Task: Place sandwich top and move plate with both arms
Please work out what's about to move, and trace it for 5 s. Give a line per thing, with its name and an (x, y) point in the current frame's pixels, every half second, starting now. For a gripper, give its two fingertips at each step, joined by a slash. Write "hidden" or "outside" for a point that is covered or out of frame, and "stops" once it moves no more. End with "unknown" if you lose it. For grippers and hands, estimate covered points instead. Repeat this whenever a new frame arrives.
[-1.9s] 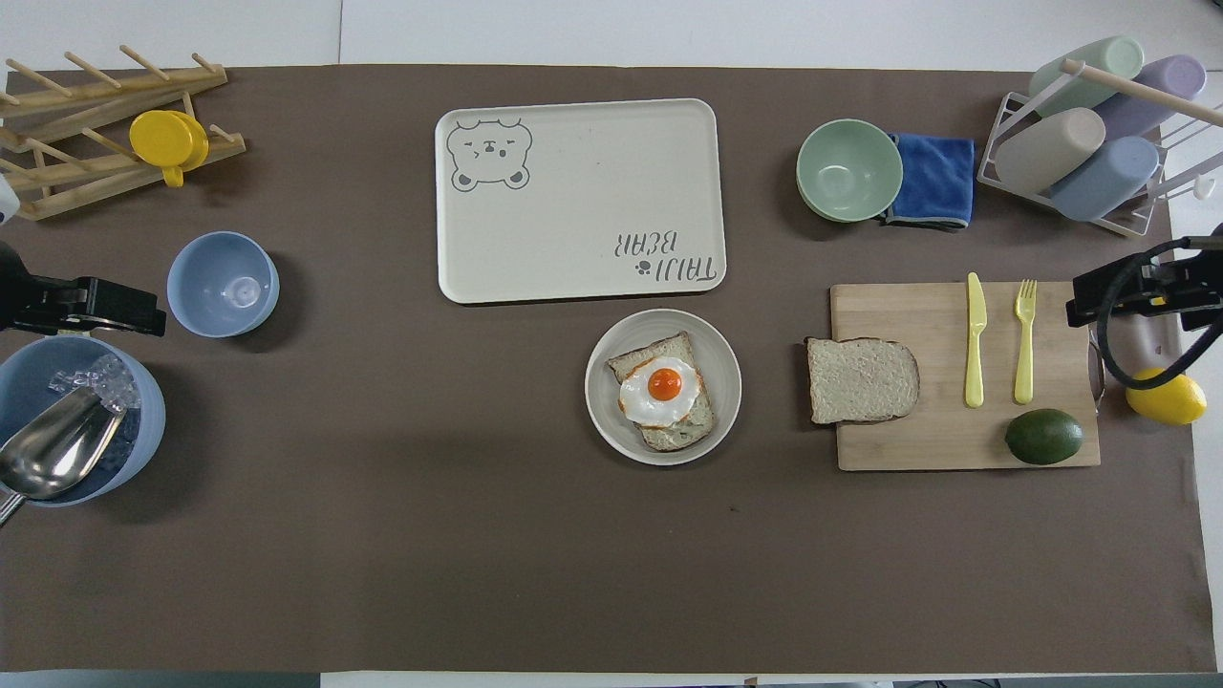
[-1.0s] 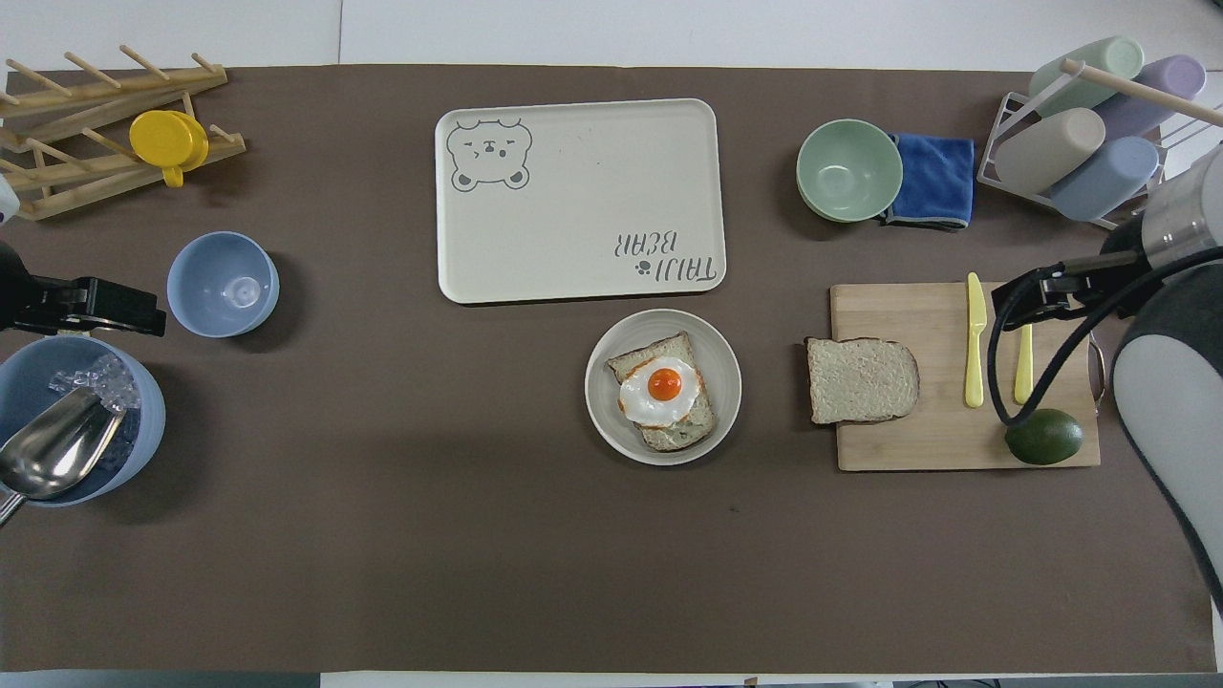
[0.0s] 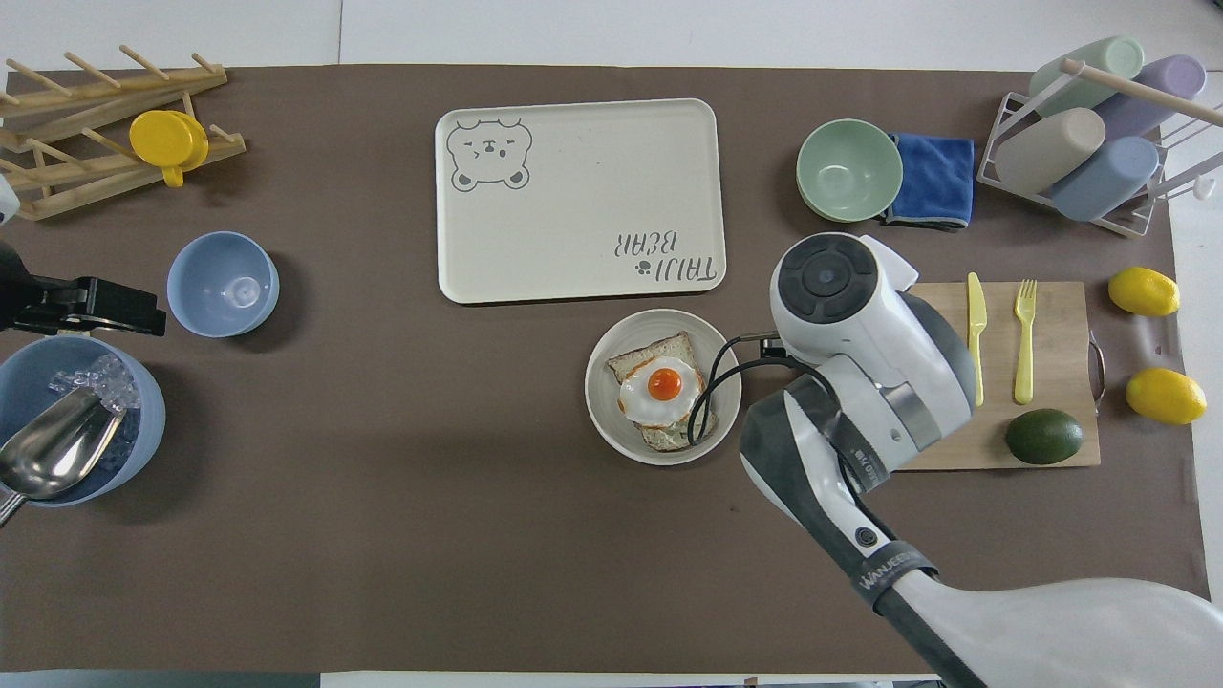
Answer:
robot's right gripper: (849, 356)/(777, 360) (852, 360)/(782, 363) (856, 368)/(788, 371) (856, 375)/(805, 377) (842, 379)/(832, 379) (755, 365)/(748, 366) (700, 370)/(693, 371) (705, 378)/(698, 379) (697, 381)/(690, 383) (680, 380)/(673, 382) (651, 394)/(642, 396)

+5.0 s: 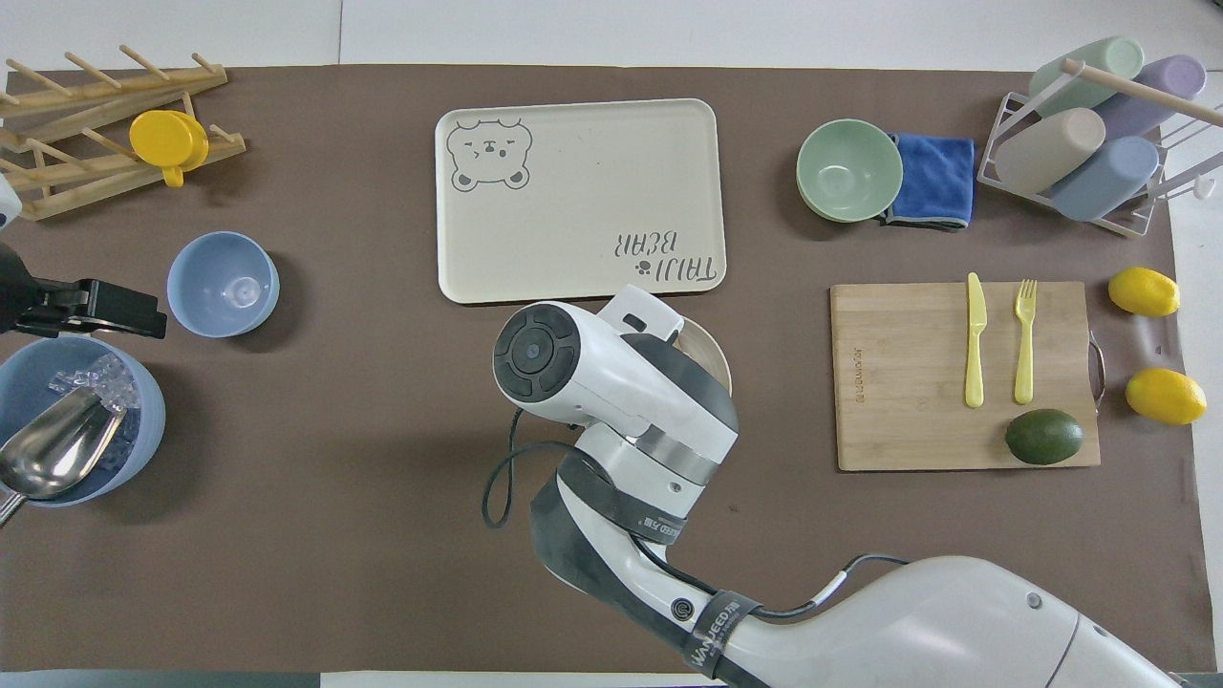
robot's left gripper: (152, 323)/(51, 323) (149, 325)/(48, 326) (149, 326)/(49, 327) (191, 320)/(98, 327) (404, 322)/(330, 334) (550, 333)/(486, 343) (573, 349)/(511, 358) (589, 371)/(526, 378) (586, 381)/(538, 386) (577, 388)/(572, 389) (576, 389)/(574, 389)
robot's right gripper: (651, 394)/(642, 396) (642, 391)/(604, 398) (643, 373)/(583, 381) (761, 328)/(677, 331) (907, 321)/(814, 315) (1119, 329)/(1012, 320) (1104, 359)/(1003, 356) (1157, 370)/(1055, 362) (1149, 354)/(1047, 352) (1157, 354)/(1056, 351) (1195, 340)/(1092, 333)

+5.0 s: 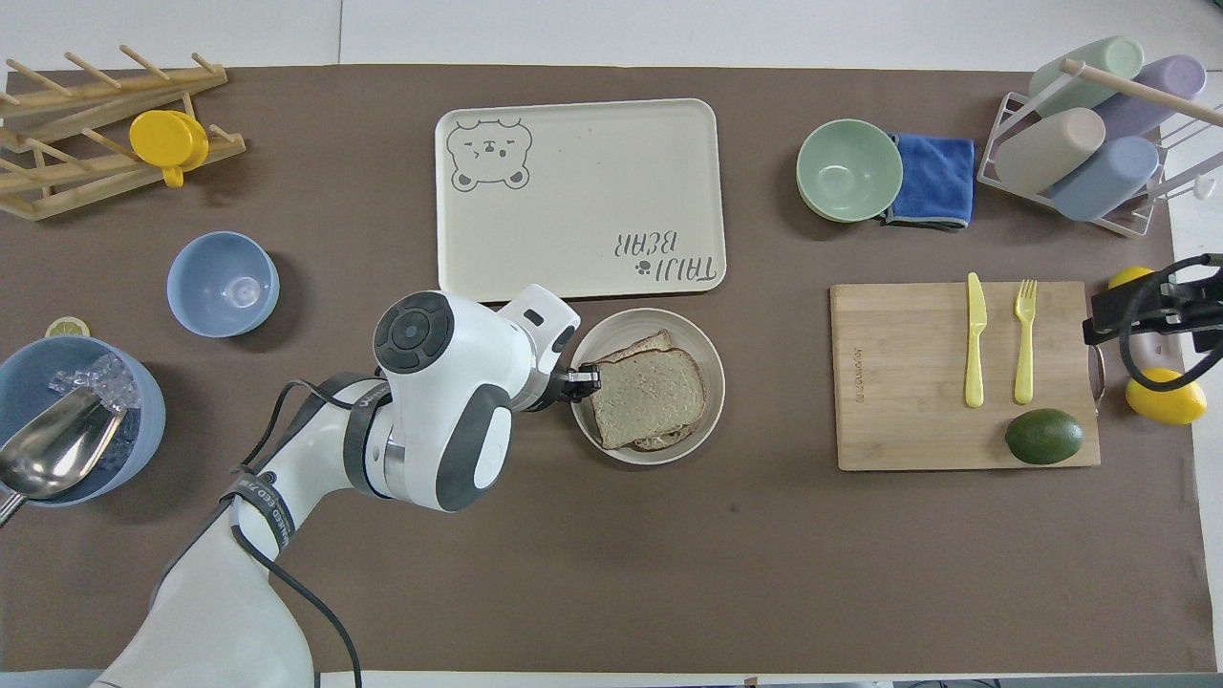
plain bread slice: (646, 396) (608, 326) (561, 218) (571, 189) stops
round white plate: (648, 386) (609, 320) (568, 214) (571, 184) stops
bread slice with fried egg: (646, 392) (609, 324) (565, 218) (571, 189) stops
robot's left gripper: (576, 389)/(574, 389) (526, 324)/(523, 325) (489, 225)/(486, 227) (501, 200)/(499, 202) (505, 201)/(492, 207) (476, 162)/(420, 192) (339, 145)/(271, 181) (258, 162)/(179, 197) (92, 219)/outside (127, 345)/(25, 359) (131, 312)/(24, 319)

